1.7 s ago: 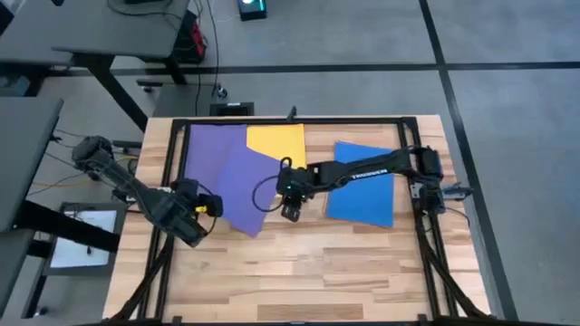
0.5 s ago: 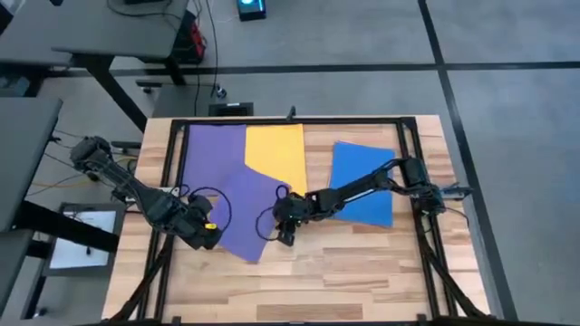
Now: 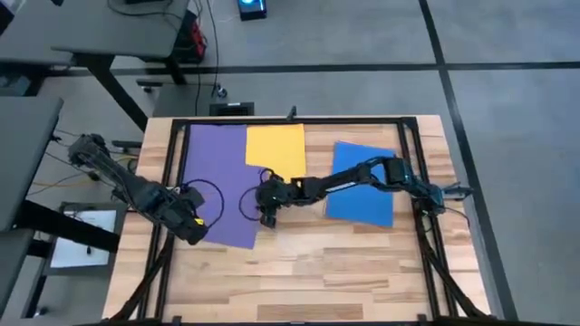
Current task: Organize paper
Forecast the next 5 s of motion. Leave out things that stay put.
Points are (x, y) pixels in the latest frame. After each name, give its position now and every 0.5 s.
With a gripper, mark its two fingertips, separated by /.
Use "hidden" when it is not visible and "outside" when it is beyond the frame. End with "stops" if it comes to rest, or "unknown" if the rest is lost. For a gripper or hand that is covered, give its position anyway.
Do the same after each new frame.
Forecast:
purple paper sheet: (228, 203) (228, 203) (228, 203) (228, 203) (228, 202) (225, 199) (223, 196) (222, 196) (218, 193) stops
left gripper: (203, 223)/(200, 218) (219, 202)/(217, 197) (227, 191)/(225, 186) (227, 188)/(224, 184) (226, 188)/(223, 184) (222, 194)/(220, 190) (218, 200)/(217, 195) (216, 199)/(214, 194) (218, 198)/(216, 193) (230, 208)/(230, 203) (241, 226)/(243, 221)
right gripper: (257, 213)/(257, 208) (268, 179)/(269, 173) (274, 175)/(275, 168) (275, 198)/(275, 189) (274, 216)/(273, 205) (261, 211)/(261, 203) (249, 207)/(249, 201) (250, 216)/(250, 210) (244, 197)/(245, 189) (286, 172)/(288, 162) (335, 154)/(337, 143)

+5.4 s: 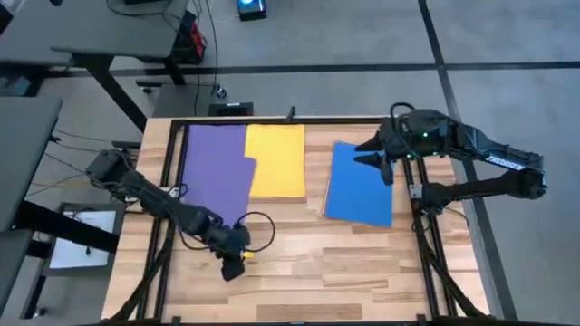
purple paper sheet: (217, 191) (217, 191) (217, 191) (217, 189) (213, 184) (211, 180) (211, 179) (211, 178) (212, 175) (213, 163) (214, 161)
left gripper: (241, 254)/(243, 249) (243, 240)/(245, 235) (245, 233)/(246, 228) (245, 229)/(247, 225) (241, 222)/(243, 218) (237, 218)/(239, 214) (241, 214)/(242, 210) (243, 211)/(245, 207) (237, 214)/(239, 210) (233, 203)/(235, 199) (229, 201)/(231, 197)
right gripper: (353, 159)/(354, 149) (348, 161)/(349, 151) (347, 160)/(348, 150) (346, 160)/(347, 150) (346, 160)/(347, 150) (340, 159)/(341, 149) (334, 158)/(338, 147) (331, 155)/(336, 143) (330, 149)/(336, 137) (324, 142)/(329, 131) (317, 143)/(323, 131)

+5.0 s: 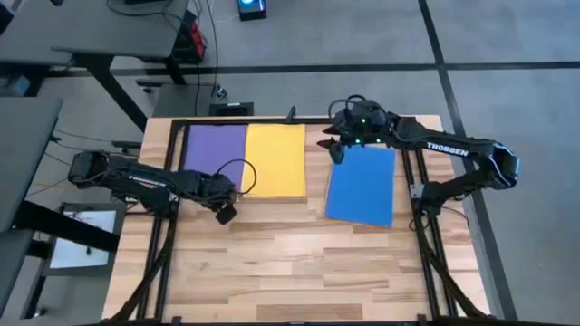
blue paper sheet: (361, 184) (361, 184) (361, 184) (361, 184) (355, 191) (349, 198) (343, 205) (298, 239) (293, 242) (289, 242) (270, 254)
left gripper: (229, 201)/(231, 197) (243, 198)/(245, 194) (261, 199)/(263, 195) (279, 200)/(281, 196) (294, 210)/(295, 206) (308, 220)/(310, 216) (323, 230)/(324, 226) (288, 269)/(290, 265) (276, 258)/(278, 252) (240, 249)/(242, 243) (217, 250)/(218, 243)
right gripper: (317, 143)/(323, 131) (329, 167)/(333, 156) (335, 190)/(338, 182) (341, 214)/(343, 208) (349, 211)/(351, 204) (356, 208)/(359, 199) (364, 205)/(367, 195) (368, 210)/(370, 201) (338, 227)/(339, 216) (310, 241)/(309, 232) (284, 248)/(283, 243)

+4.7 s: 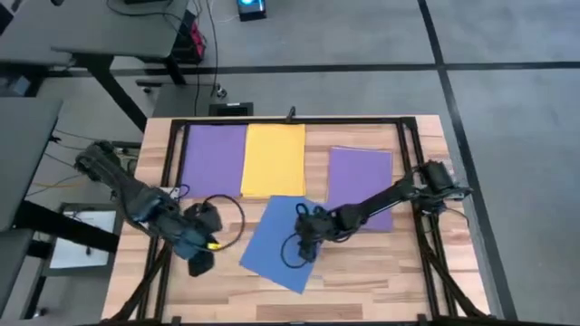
blue paper sheet: (286, 242) (258, 262) (244, 252) (233, 245) (227, 245) (221, 245) (221, 253) (212, 248) (207, 244) stops
left gripper: (219, 248)/(220, 242) (216, 251)/(217, 244) (211, 244)/(211, 238) (209, 245)/(209, 239) (212, 257)/(213, 251) (215, 267)/(217, 263) (214, 278)/(217, 274) (211, 273)/(213, 269) (208, 269)/(210, 265) (205, 268)/(207, 264) (204, 272)/(206, 268)
right gripper: (302, 244)/(300, 238) (272, 251)/(271, 245) (257, 249)/(256, 244) (253, 245)/(252, 239) (265, 237)/(264, 230) (279, 227)/(280, 209) (295, 241)/(298, 224) (297, 237)/(303, 221) stops

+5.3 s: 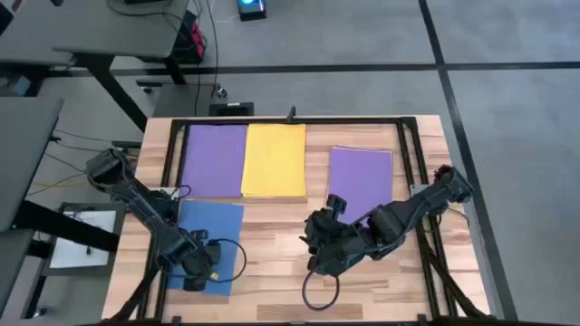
purple paper sheet: (360, 188) (360, 188) (360, 188) (359, 191) (357, 194) (356, 197) (354, 206) (354, 206) (352, 213) (345, 230) (340, 244)
left gripper: (204, 274)/(206, 271) (207, 272)/(209, 268) (210, 272)/(212, 269) (230, 255)/(232, 252) (255, 234)/(257, 230) (280, 213)/(282, 208) (291, 220)/(292, 215) (321, 237)/(323, 231) (340, 249)/(342, 244) (331, 256)/(333, 252) (324, 263)/(326, 259)
right gripper: (299, 238)/(304, 221) (301, 235)/(306, 219) (302, 232)/(306, 216) (314, 228)/(317, 215) (330, 224)/(331, 214) (346, 220)/(345, 214) (344, 246)/(345, 236) (355, 237)/(358, 227) (368, 242)/(369, 230) (360, 266)/(362, 255) (358, 283)/(360, 272)

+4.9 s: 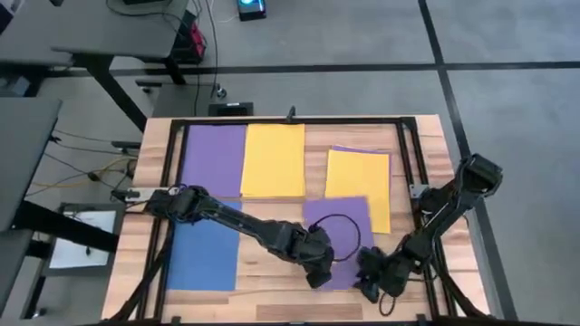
purple paper sheet: (340, 243) (338, 249) (338, 251) (337, 250) (336, 253) (338, 256) (338, 258) (339, 258) (337, 259) (328, 260) (324, 261)
right gripper: (353, 285)/(357, 274) (375, 273)/(371, 261) (376, 266)/(371, 256) (364, 260)/(360, 255) (361, 265)/(358, 262) (367, 275)/(364, 271) (370, 273)/(368, 269) (372, 264)/(370, 259) (368, 256)/(365, 251) (357, 253)/(355, 250) (353, 255)/(351, 252)

